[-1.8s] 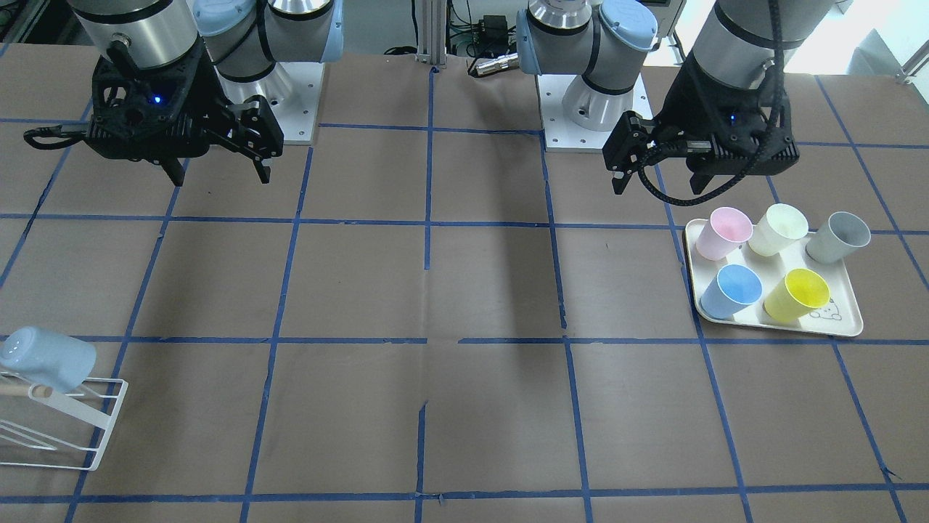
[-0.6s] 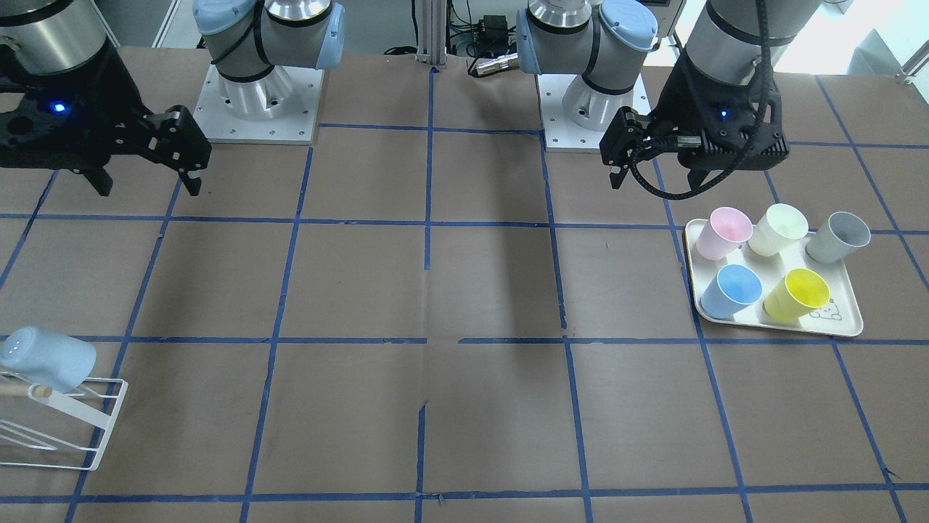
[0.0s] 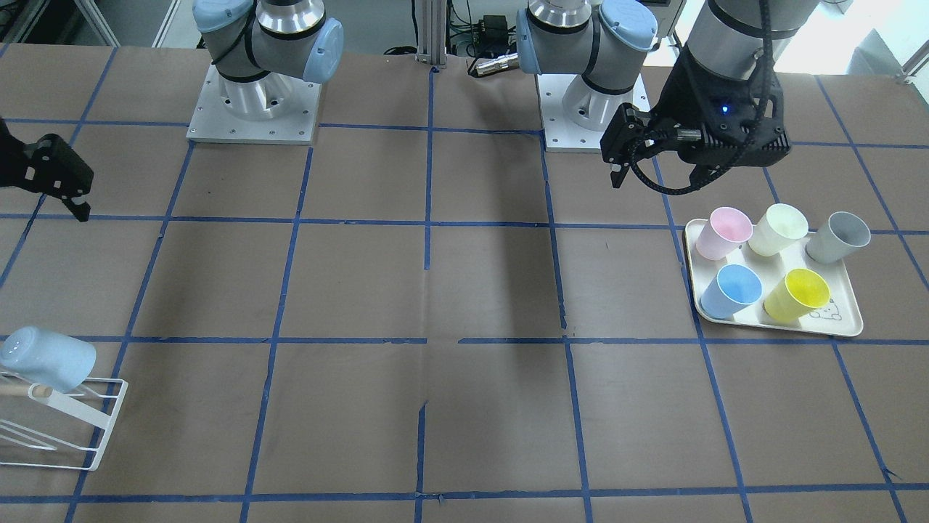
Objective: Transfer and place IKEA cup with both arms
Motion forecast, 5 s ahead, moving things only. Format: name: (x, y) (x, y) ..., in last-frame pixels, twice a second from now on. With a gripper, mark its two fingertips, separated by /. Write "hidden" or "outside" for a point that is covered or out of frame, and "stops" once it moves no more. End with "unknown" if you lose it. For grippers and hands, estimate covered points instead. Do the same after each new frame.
light blue cup: (48, 357) (48, 357) (48, 357) (48, 357) (48, 357) (48, 357) (42, 362) (34, 351) (22, 313) (77, 269) (162, 224)
robot's left gripper: (689, 186)/(618, 184) (689, 185)/(617, 183) (688, 189)/(617, 187) (687, 189)/(616, 187) (686, 189)/(616, 187) (685, 187)/(615, 186) (685, 186)/(614, 184) (685, 186)/(615, 184) (687, 186)/(616, 184) (673, 185)/(606, 178) (684, 170)/(632, 155)
robot's right gripper: (90, 215)/(5, 222) (58, 262)/outside (64, 300)/outside (64, 317)/outside (65, 332)/outside (69, 341)/(5, 377) (64, 348)/(16, 375) (48, 343)/outside (28, 304)/outside (84, 251)/(35, 282) (206, 208)/(180, 248)

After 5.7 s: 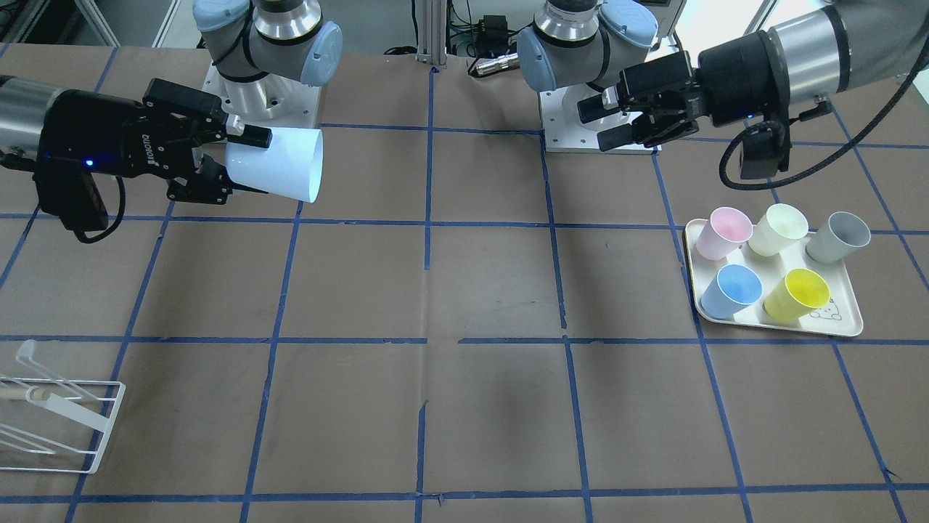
light blue cup: (276, 163) (344, 129) (369, 124) (388, 123) (405, 122) (406, 123) (406, 121) (405, 118) (409, 113) (447, 120) (532, 145)
robot's left gripper: (594, 143)/(577, 116) (504, 143)/(505, 125) (469, 133)/(468, 114) (458, 142)/(463, 124) (452, 146)/(459, 129) (435, 142)/(441, 123) (428, 147)/(432, 133) (424, 134)/(424, 133) (426, 125)/(426, 123) (440, 130)/(440, 129) (526, 157)/(526, 157)
robot's right gripper: (273, 142)/(273, 182) (338, 110)/(341, 147) (375, 106)/(378, 144) (389, 107)/(391, 145) (399, 106)/(400, 143) (400, 107)/(402, 144) (400, 107)/(402, 145) (400, 107)/(402, 144) (392, 100)/(396, 149) (358, 109)/(367, 159) (316, 113)/(327, 163)

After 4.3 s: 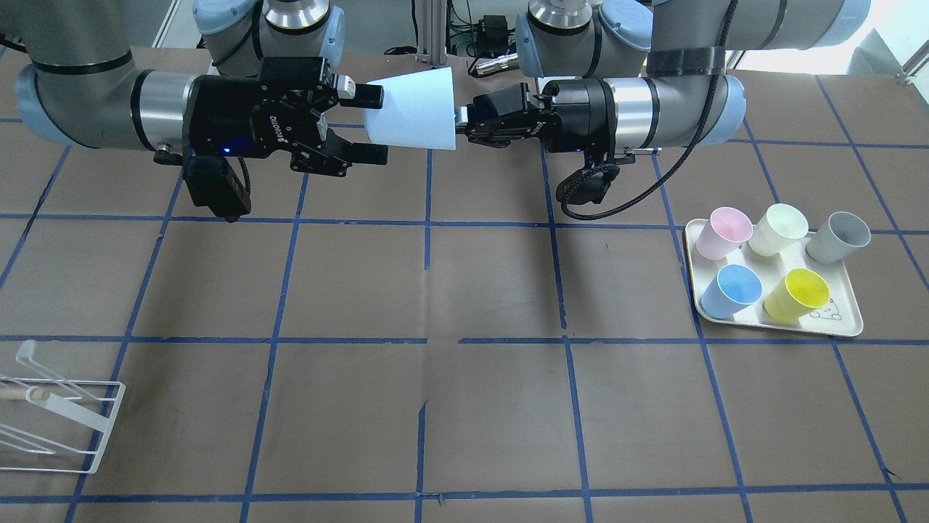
light blue cup: (412, 109) (497, 135) (581, 160) (700, 184) (803, 213) (833, 256) (862, 298) stops
robot's left gripper: (428, 124)/(428, 123) (491, 151)/(491, 150) (579, 167)/(578, 166) (727, 187)/(725, 186) (857, 221)/(855, 220) (915, 279)/(913, 278) (893, 310)/(891, 309) (886, 312)/(884, 310) (882, 314)/(880, 313) (886, 314)/(884, 313) (898, 318)/(881, 307)
robot's right gripper: (382, 101)/(387, 152) (319, 117)/(333, 166) (321, 105)/(325, 157) (320, 106)/(310, 153) (301, 126)/(271, 162) (296, 148)/(247, 167) (290, 163)/(228, 166) (258, 164)/(190, 156) (246, 178)/(175, 167) (249, 188)/(175, 181) (258, 177)/(183, 177)

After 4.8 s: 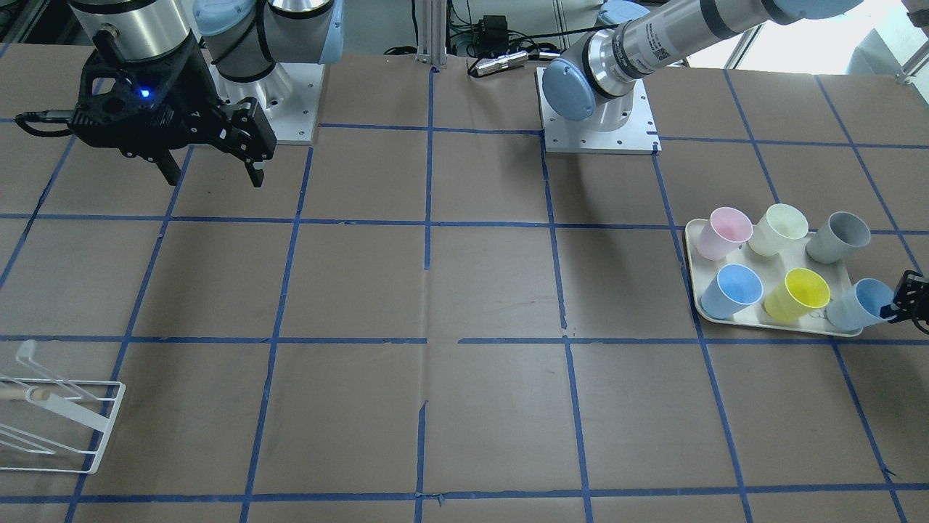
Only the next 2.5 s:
robot's left gripper: (889, 315)/(883, 311) (928, 317)/(887, 293) (913, 284)/(861, 261) (812, 214)/(748, 200) (681, 163)/(614, 158) (663, 168)/(593, 164)

